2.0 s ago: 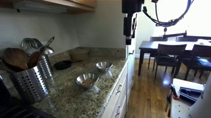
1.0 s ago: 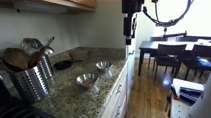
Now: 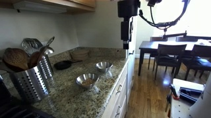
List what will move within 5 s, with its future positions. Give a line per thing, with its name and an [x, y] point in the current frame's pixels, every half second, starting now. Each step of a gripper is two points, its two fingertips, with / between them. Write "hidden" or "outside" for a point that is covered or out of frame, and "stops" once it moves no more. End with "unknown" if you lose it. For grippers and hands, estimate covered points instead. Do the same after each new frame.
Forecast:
gripper: [128, 41]/[125, 48] [117, 49]/[115, 57] [106, 55]/[104, 64] [97, 61]/[95, 70] [89, 67]/[86, 76] [87, 72]/[84, 82] [87, 76]/[85, 86] [85, 77]/[83, 88] [84, 79]/[81, 90] stops

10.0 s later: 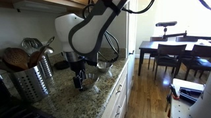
steel bowl with cereal: [87, 81] [87, 81] [87, 81] [87, 81] [87, 81] [86, 81] [77, 84] [73, 83] [75, 81] [76, 80] [77, 81]
gripper: [84, 79]/[82, 90] [84, 79]/[82, 90] [84, 79]/[82, 90] [84, 79]/[82, 90] [84, 79]/[82, 90] [79, 83]/[77, 92] [71, 90]/[70, 93] [70, 88]/[69, 90] [72, 86]/[71, 87] stops

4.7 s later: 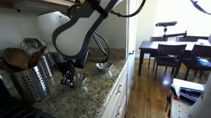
steel bowl with cereal: [76, 80] [77, 82] [79, 83] [80, 83] [82, 84] [84, 83] [84, 83] [84, 83] [84, 83] [84, 83] [86, 82]
gripper: [73, 85]/[72, 86] [73, 87]/[72, 89] [72, 89]/[72, 90] [73, 89]/[72, 91] [76, 87]/[75, 89] [78, 83]/[77, 85] [80, 83]/[78, 86] [80, 83]/[75, 93] [82, 81]/[74, 96] [85, 81]/[78, 95] [86, 83]/[82, 91]

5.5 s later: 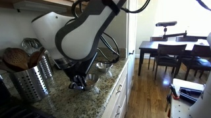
steel bowl with cereal: [88, 82] [89, 82] [89, 82] [89, 82] [89, 82] [88, 82] [87, 82] [87, 82] [85, 81] [84, 79] [85, 75]
gripper: [85, 86]/[84, 89] [85, 86]/[84, 90] [86, 83]/[81, 93] [86, 80]/[79, 94] [87, 81]/[80, 94] [86, 85]/[82, 94] [85, 88]/[83, 91] [83, 88]/[83, 89] [83, 87]/[82, 88] [80, 84]/[79, 85] [80, 80]/[79, 81]

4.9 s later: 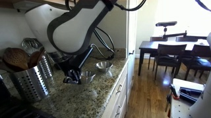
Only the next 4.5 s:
steel bowl with cereal: [84, 77] [88, 70] [91, 66] [92, 65] [93, 64] [90, 63] [91, 64] [93, 63] [93, 62] [92, 61]
gripper: [79, 82]/[79, 83] [83, 74]/[82, 75] [86, 70]/[85, 70] [89, 68]/[88, 68] [89, 67]/[89, 68] [87, 65]/[87, 66] [86, 66]/[85, 67] [89, 65]/[88, 65] [89, 63]/[88, 64] [89, 63]/[88, 63]

